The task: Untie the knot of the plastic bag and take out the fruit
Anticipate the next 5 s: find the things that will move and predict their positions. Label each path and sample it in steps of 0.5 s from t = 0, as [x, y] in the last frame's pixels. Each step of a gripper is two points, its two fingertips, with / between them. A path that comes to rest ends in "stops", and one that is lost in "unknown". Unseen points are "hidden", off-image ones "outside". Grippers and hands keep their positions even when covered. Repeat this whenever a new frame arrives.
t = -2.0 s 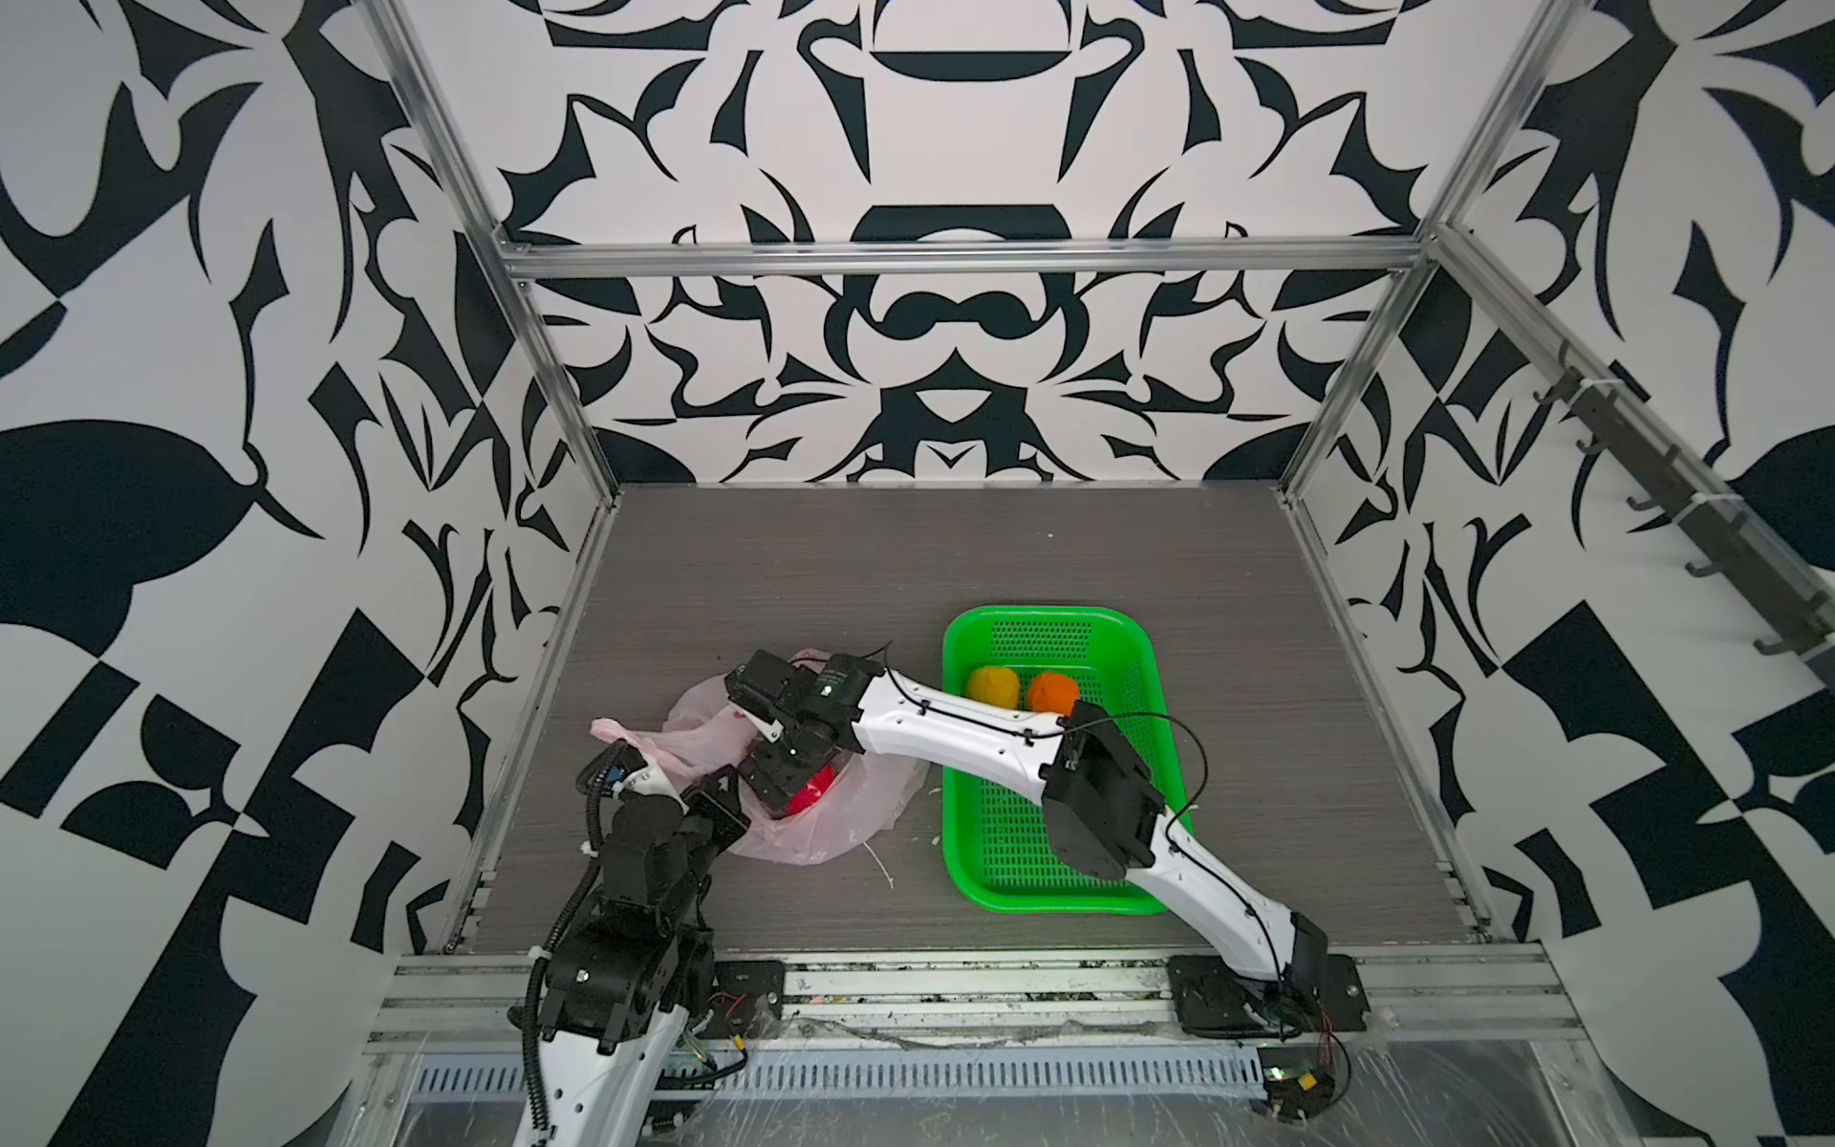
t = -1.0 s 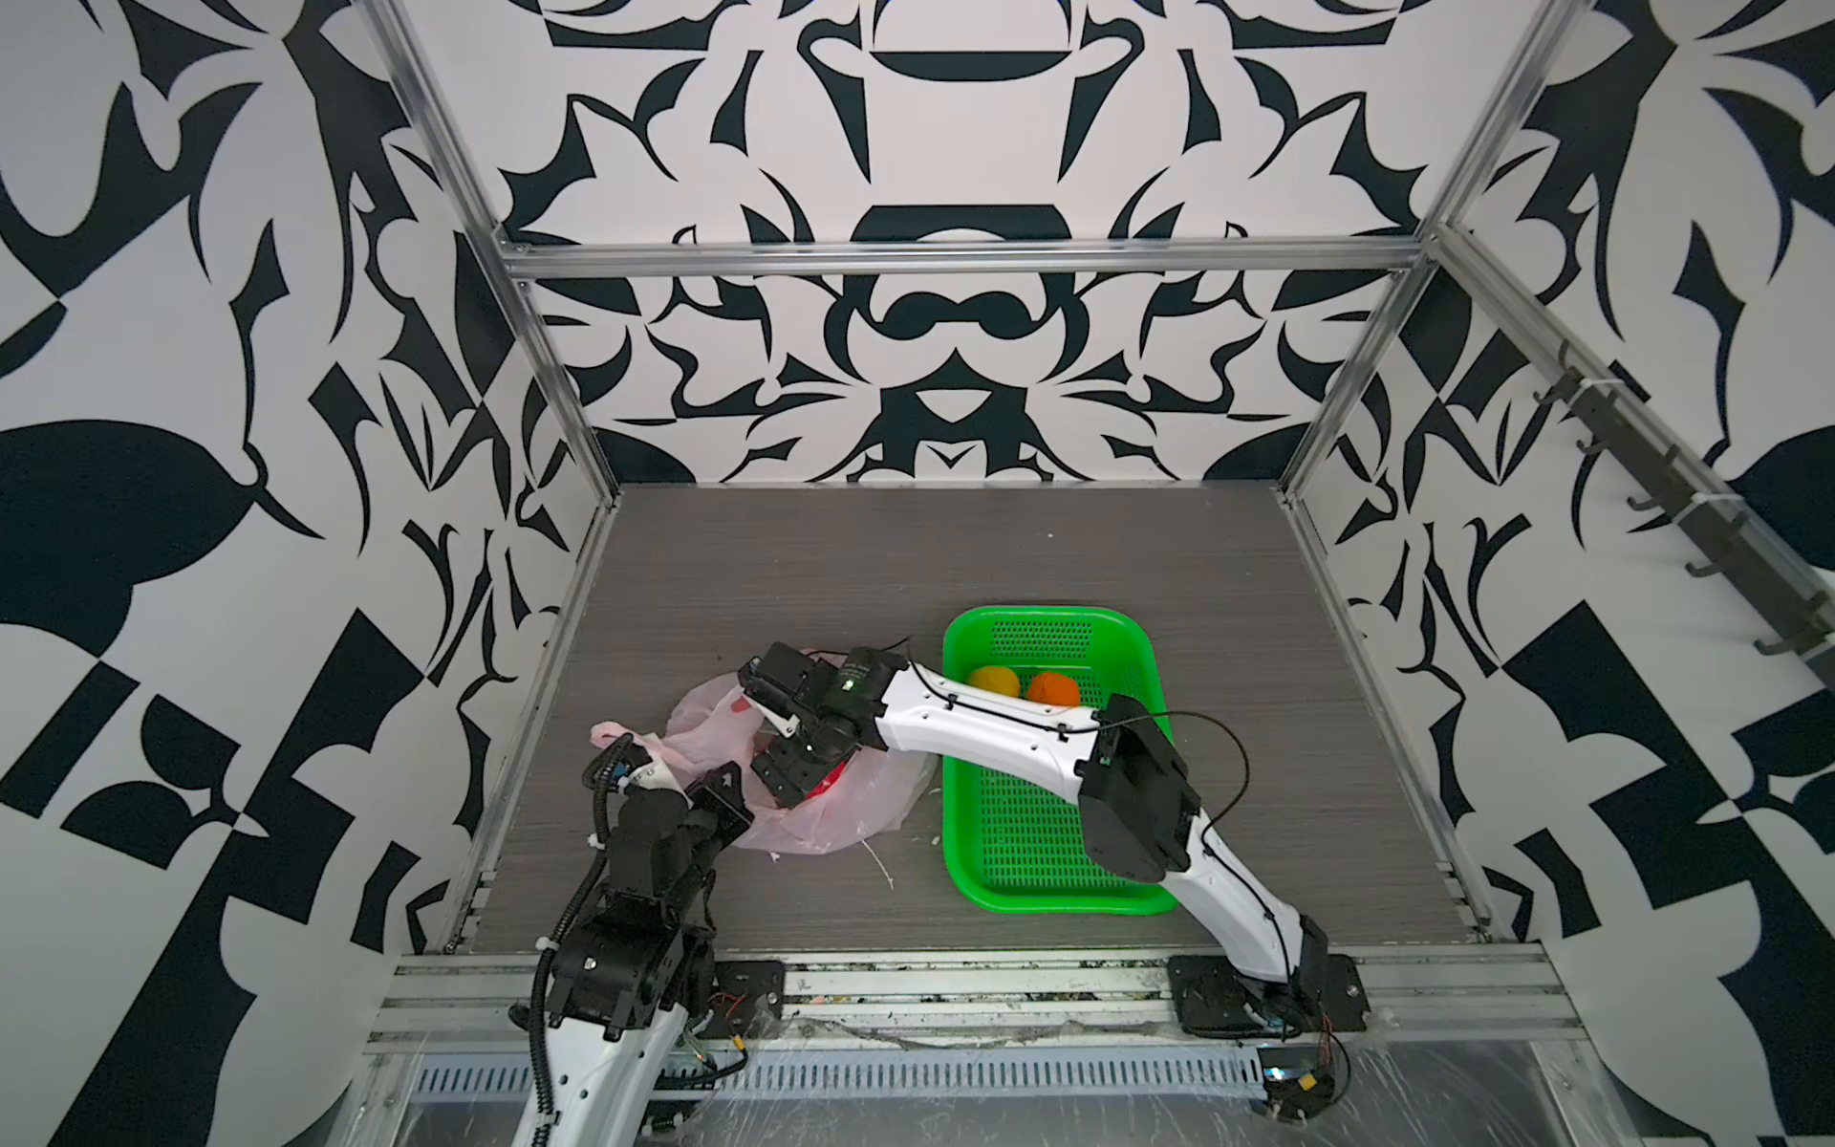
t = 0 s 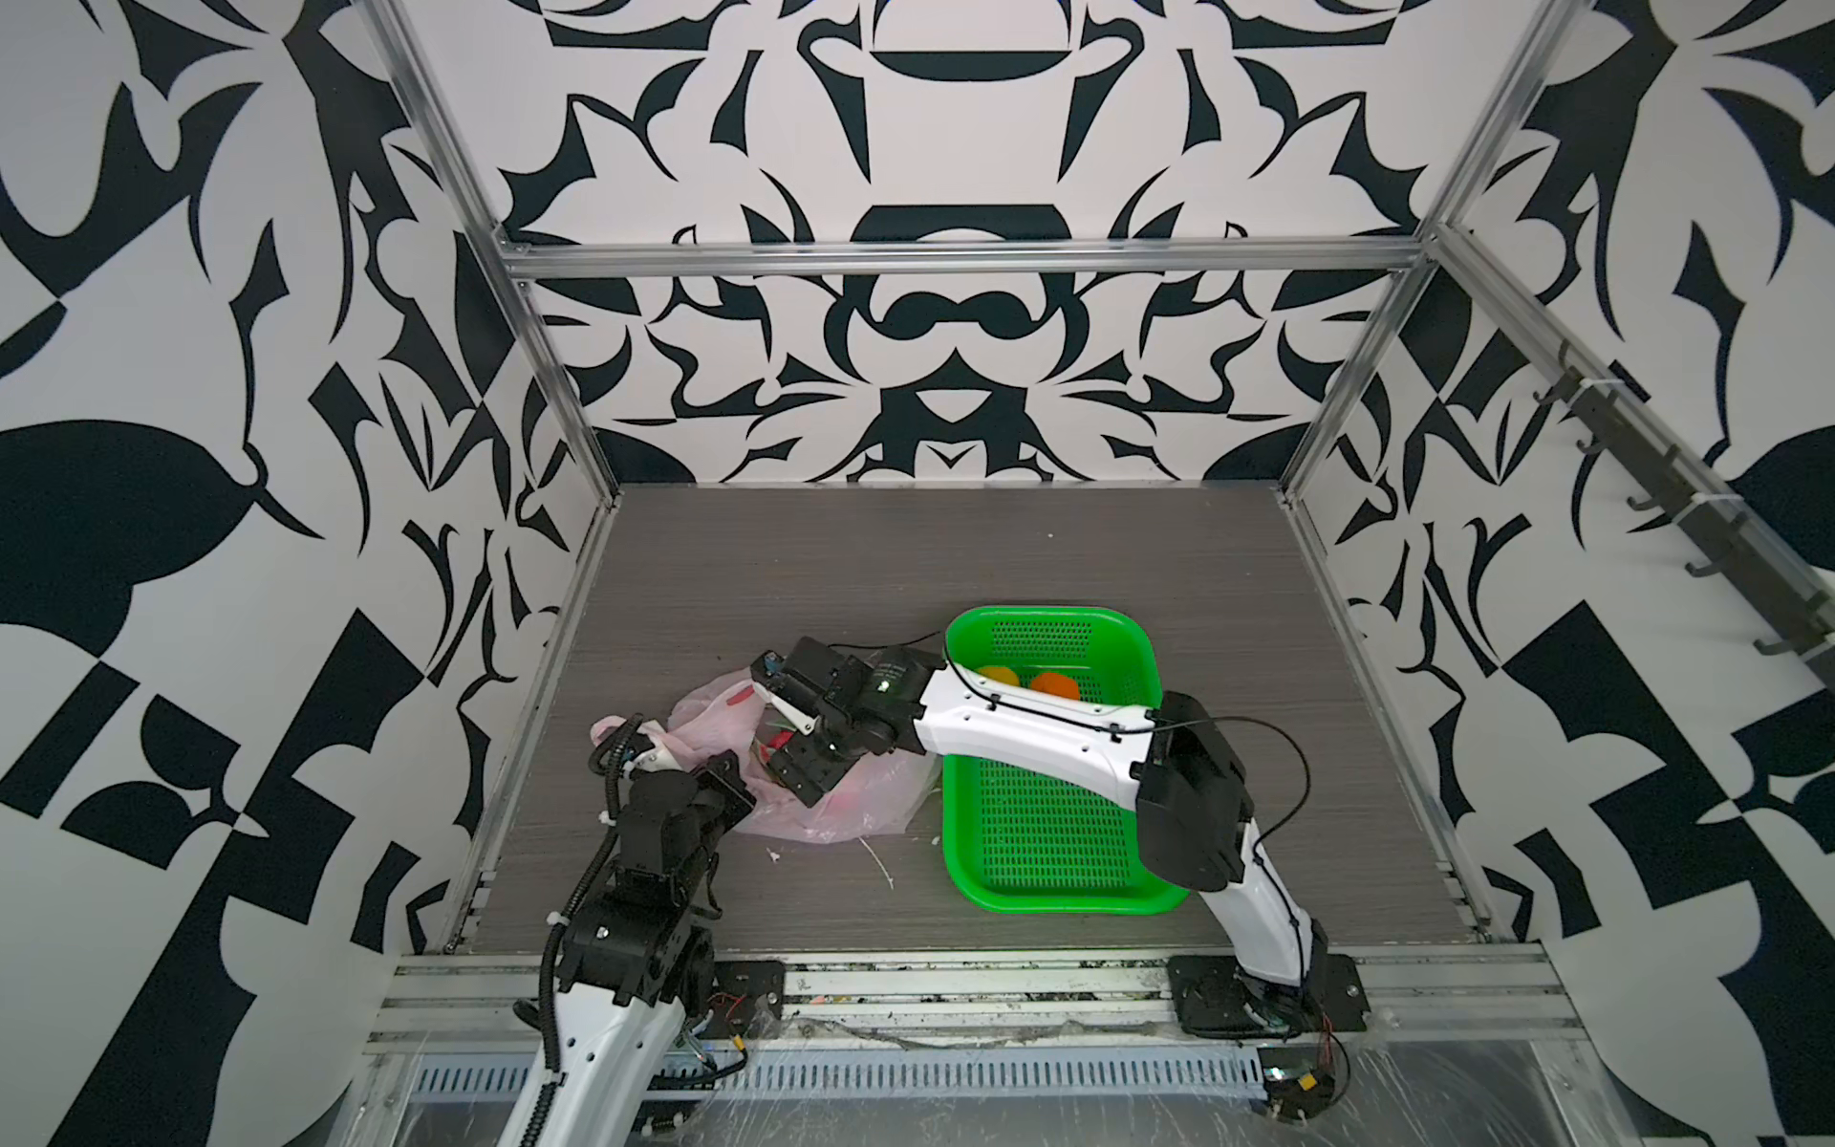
left gripper: [639, 734]/[651, 731] [639, 720]/[651, 717] [639, 720]/[651, 717] [639, 721]/[651, 718] [639, 722]/[651, 719] [645, 704]/[657, 702] [652, 682]/[664, 679] [653, 676]/[664, 673] [642, 725]/[654, 722] stops
right gripper: [780, 771]/[809, 734] [777, 768]/[806, 728] [780, 763]/[806, 723] [782, 760]/[807, 720] [785, 758]/[808, 717] [802, 759]/[820, 719] [822, 761]/[834, 721] [835, 764]/[844, 723] [811, 781]/[830, 740] [807, 793]/[834, 756] [803, 789]/[842, 759]

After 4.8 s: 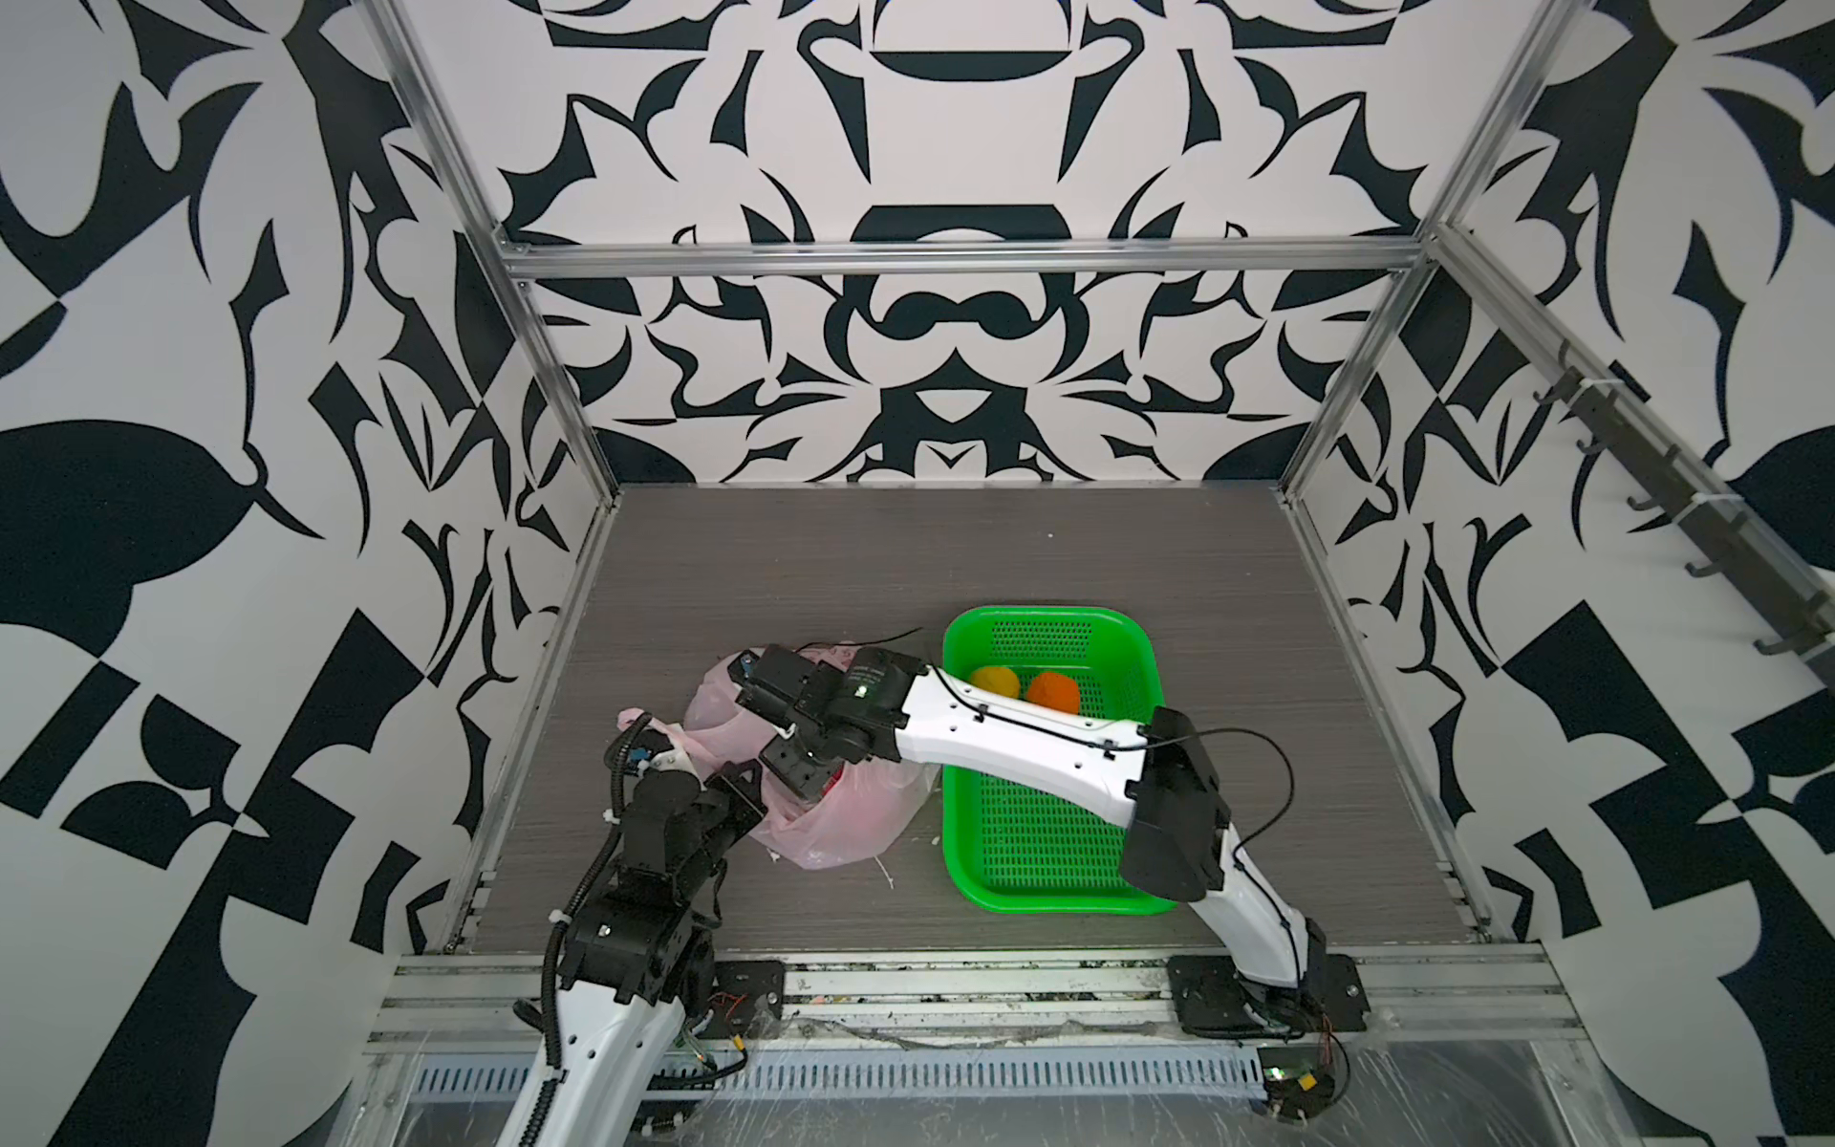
left gripper: [654, 731]/[665, 728] [657, 725]/[668, 723] [665, 723]/[677, 720] [671, 723]/[682, 720] [675, 721]/[686, 719] [677, 721]/[688, 718] [678, 722]/[689, 719] [680, 720]/[691, 717] [684, 711]/[695, 708] [690, 697]/[701, 694] [689, 685]/[701, 682]

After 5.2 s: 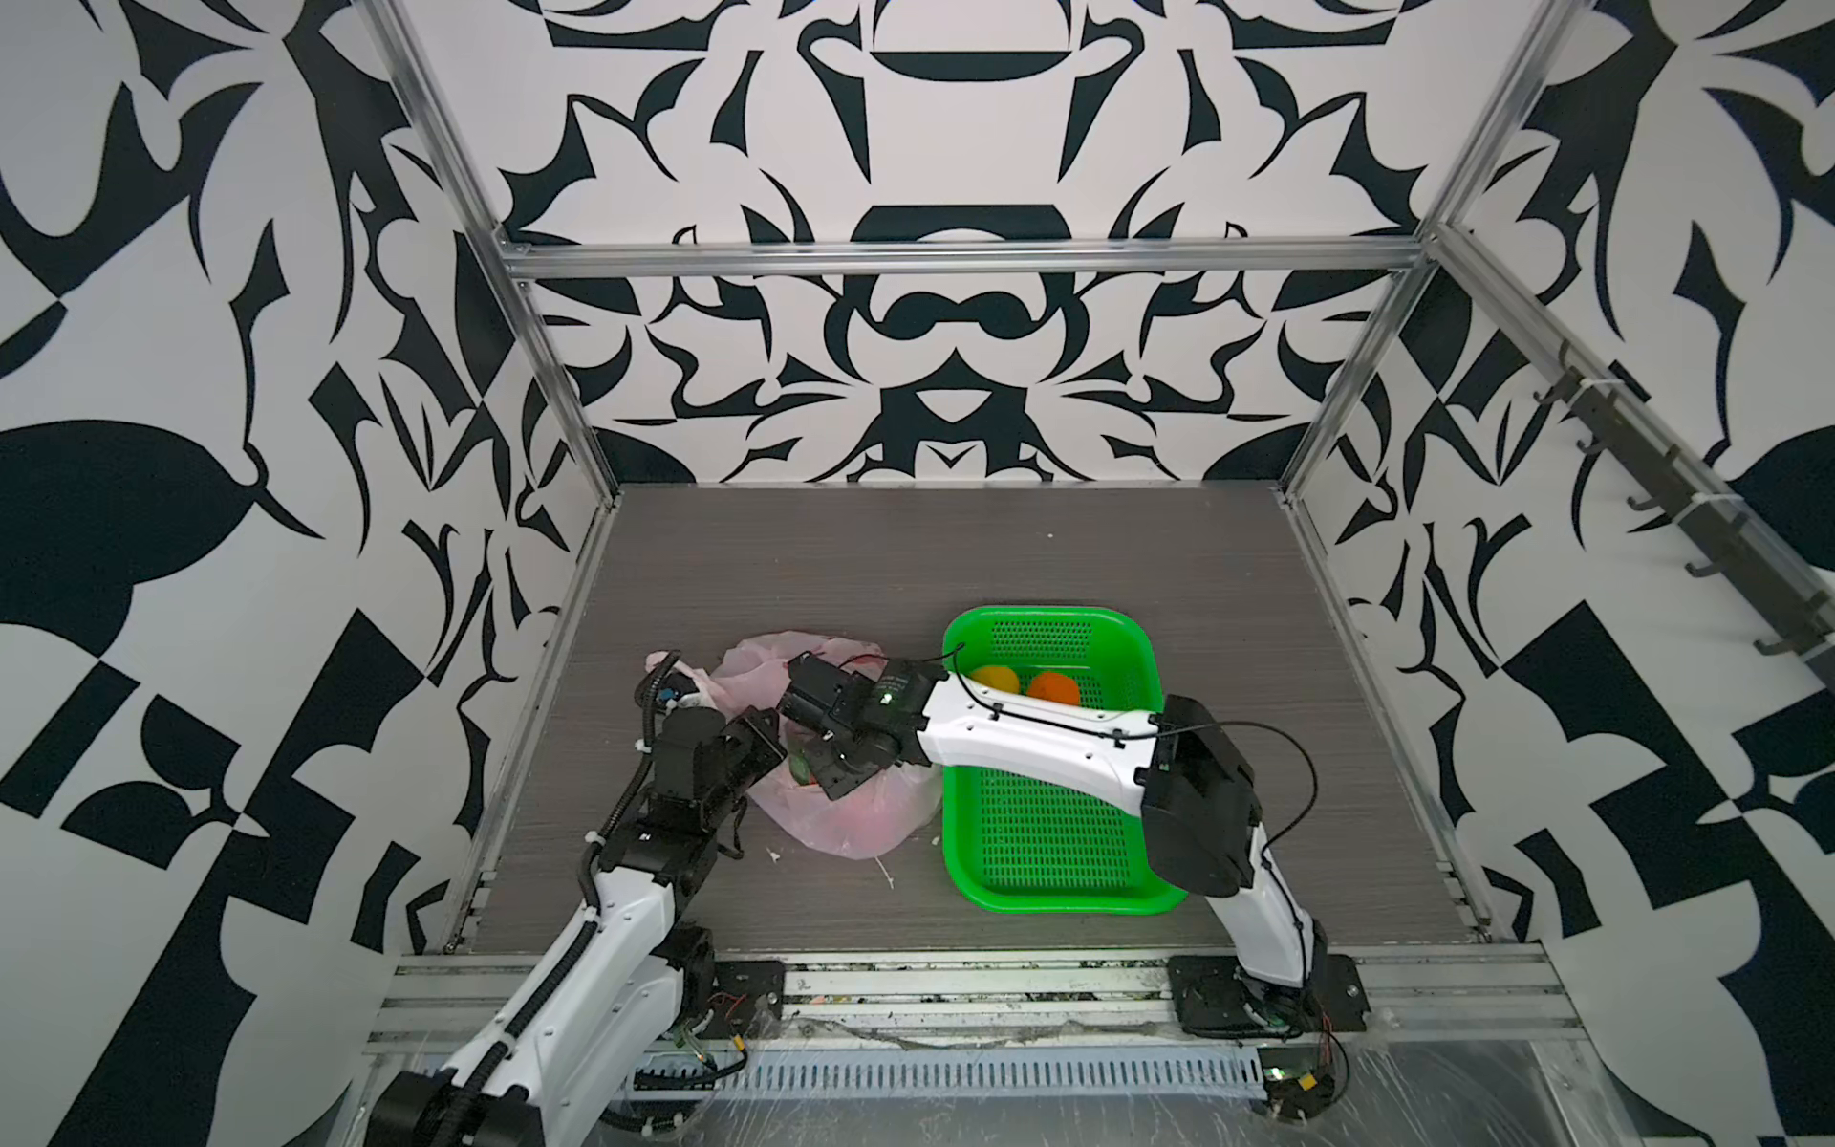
left gripper: [688, 682]/[700, 680] [685, 703]/[697, 700] [711, 703]/[722, 700] stops

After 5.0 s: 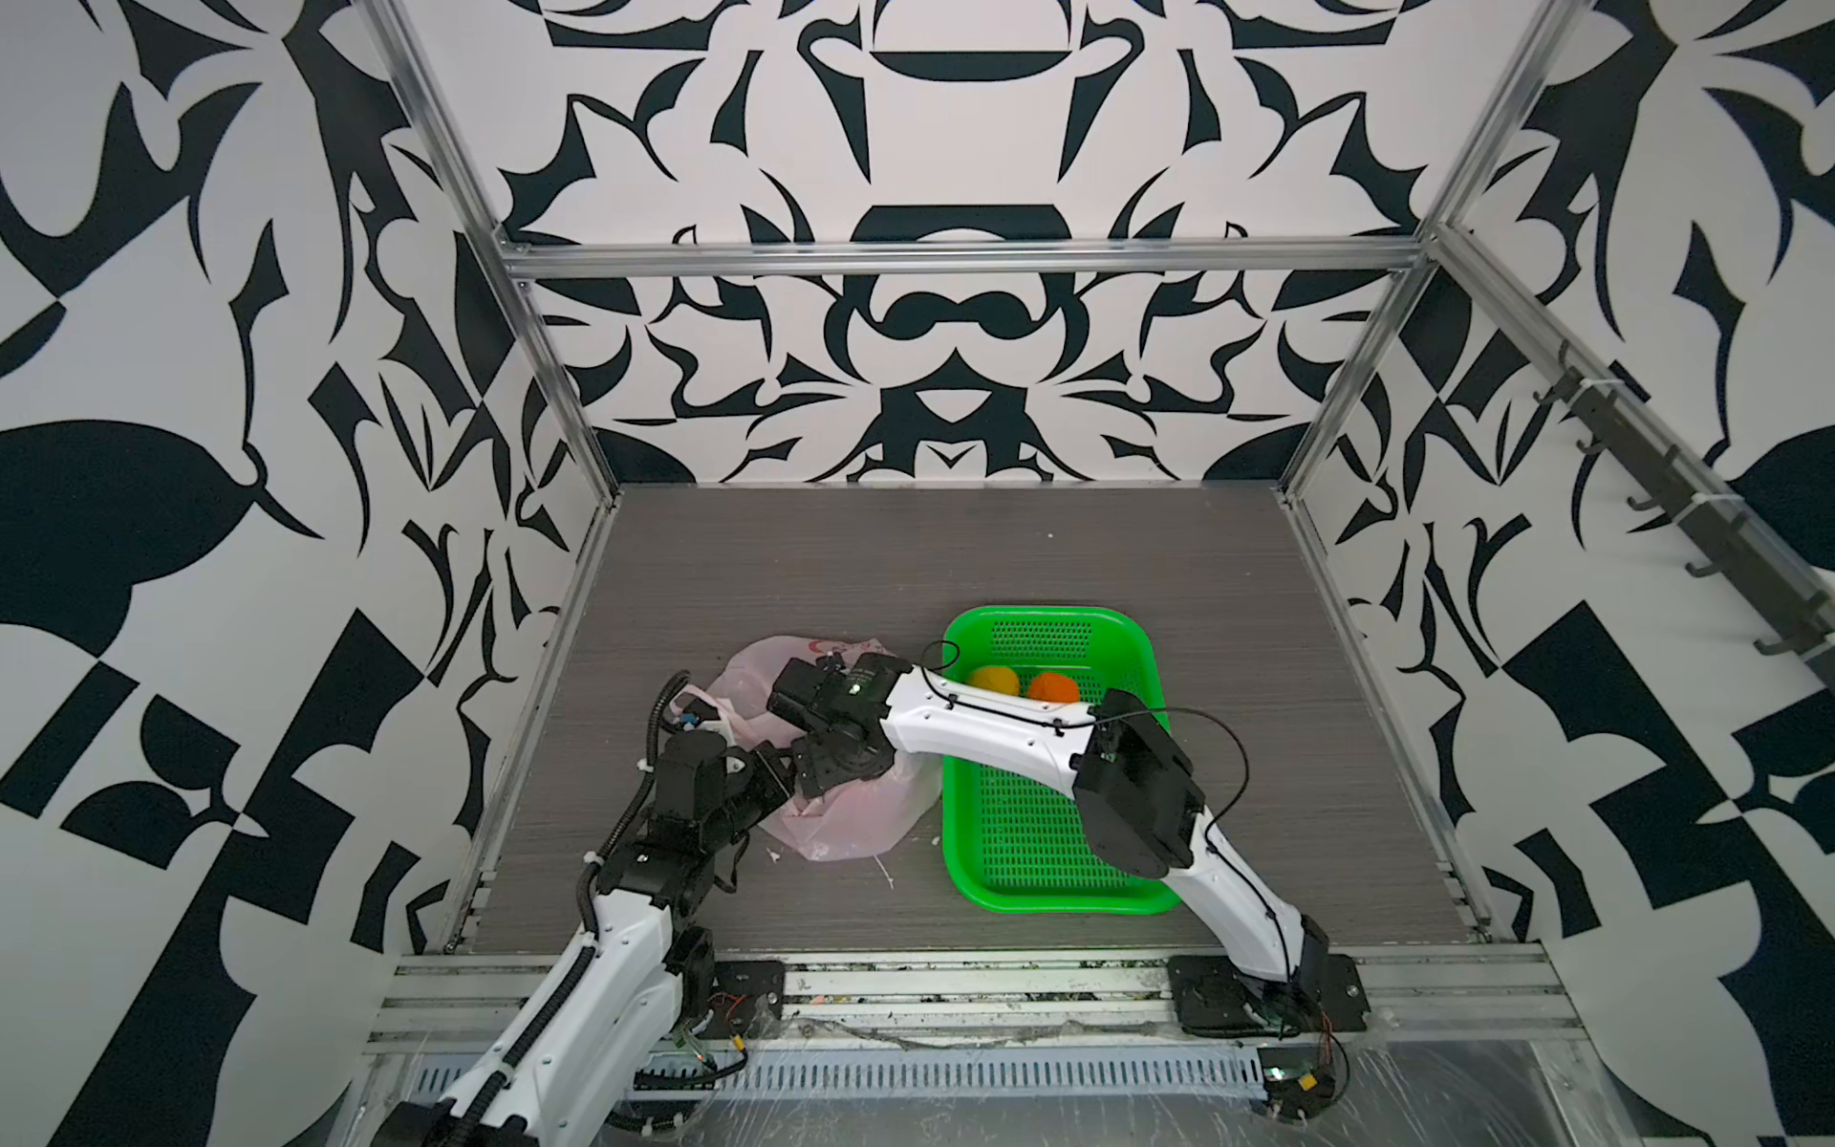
red dragon fruit with green leaves: hidden hidden hidden [842, 724] [836, 716] [832, 703] [831, 694] [831, 685] [766, 637] [777, 591] [921, 631]
left gripper: [711, 711]/[722, 708] [711, 682]/[722, 680] [711, 670]/[722, 667] [711, 662]/[722, 660] [711, 662]/[722, 660] [702, 660]/[713, 657] [697, 660]/[708, 657] [700, 637]/[711, 634] [685, 674]/[697, 671] stops
right gripper: [806, 786]/[843, 754] [818, 783]/[852, 747] [822, 776]/[854, 736] [825, 755]/[854, 708] [823, 745]/[850, 694] [823, 731]/[849, 680] [823, 723]/[849, 671] [829, 714]/[854, 662] [763, 671]/[794, 619] [774, 625]/[806, 574] [912, 663]/[955, 624]

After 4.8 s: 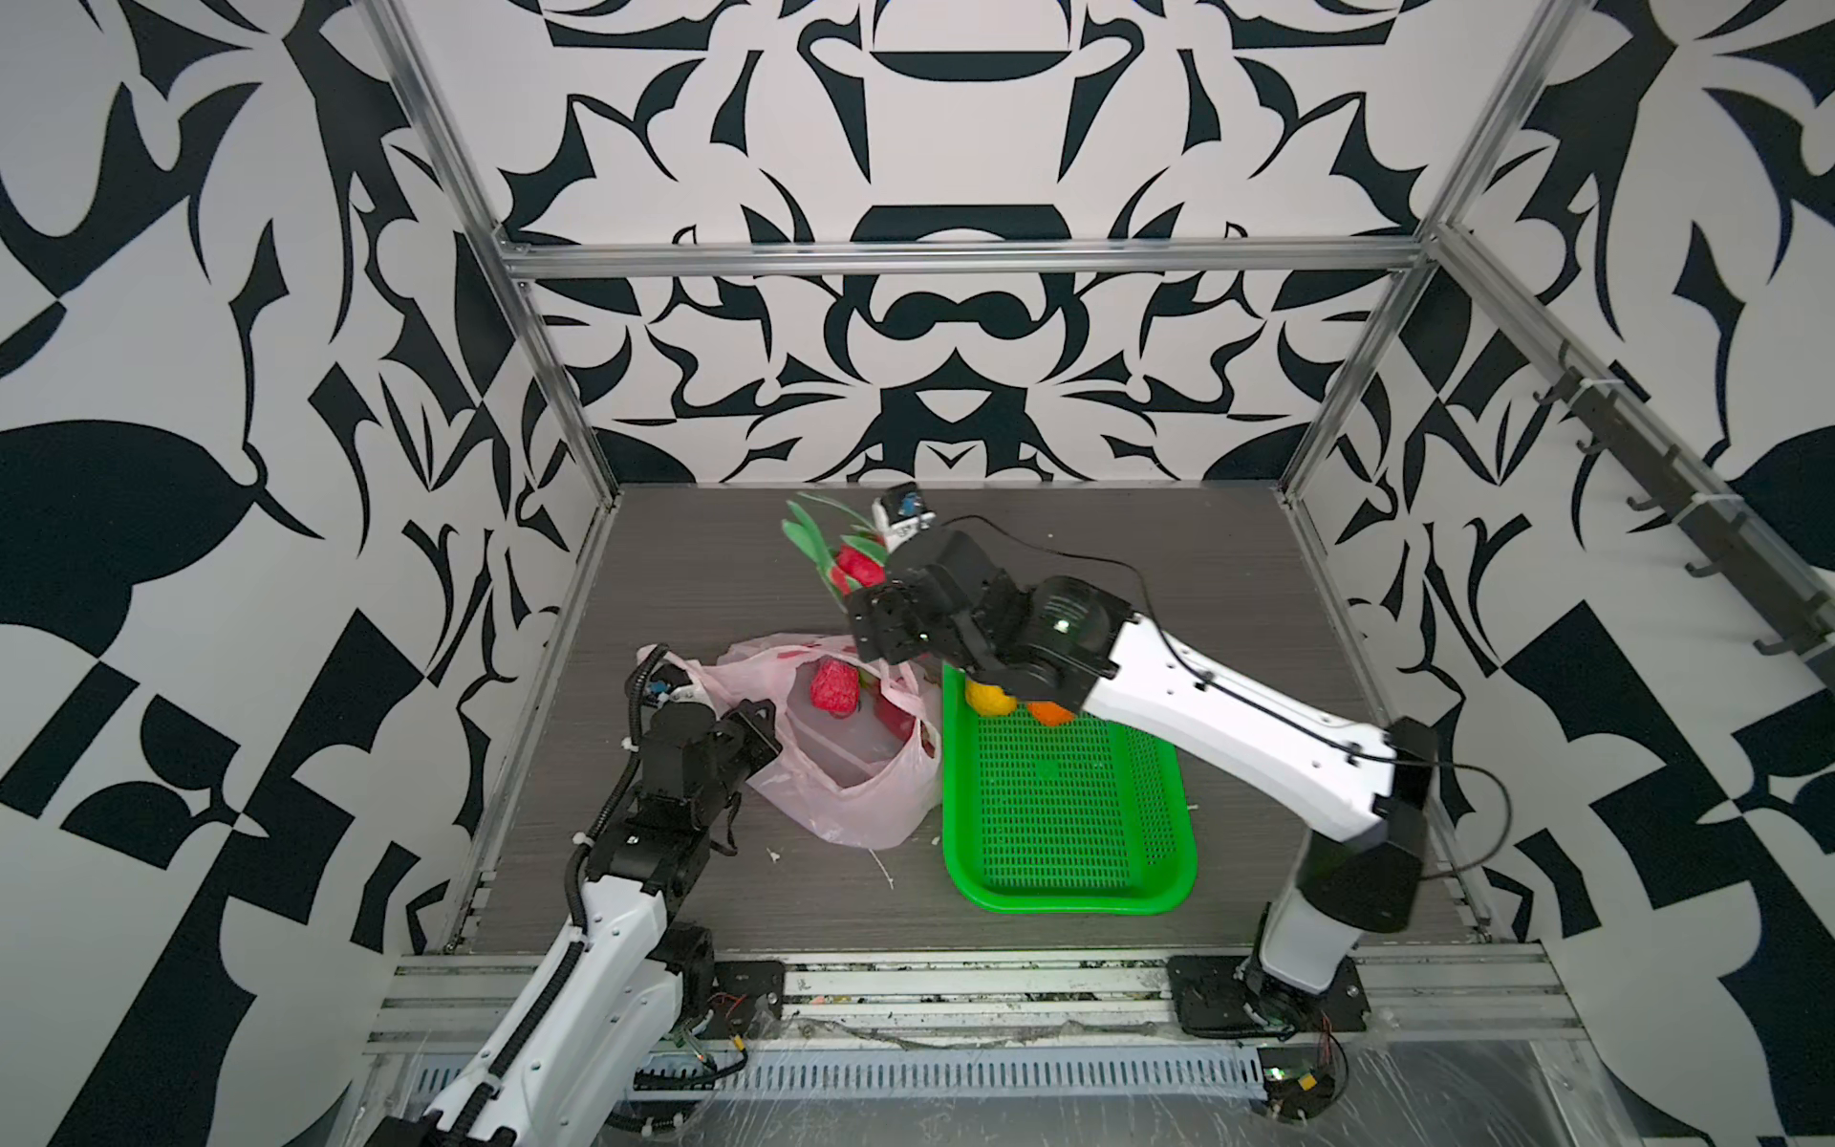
red dragon fruit with green leaves: [854, 573] [1022, 717] [1057, 791] [1056, 811] stops
right gripper: [852, 608]/[886, 559] [1005, 747]/[1060, 722] [1035, 811]/[1095, 793] [1031, 824]/[1093, 809] [1019, 819]/[1089, 806] [1009, 797]/[1082, 787] [905, 767]/[966, 751] [806, 739]/[856, 719] [812, 725]/[857, 708] stops

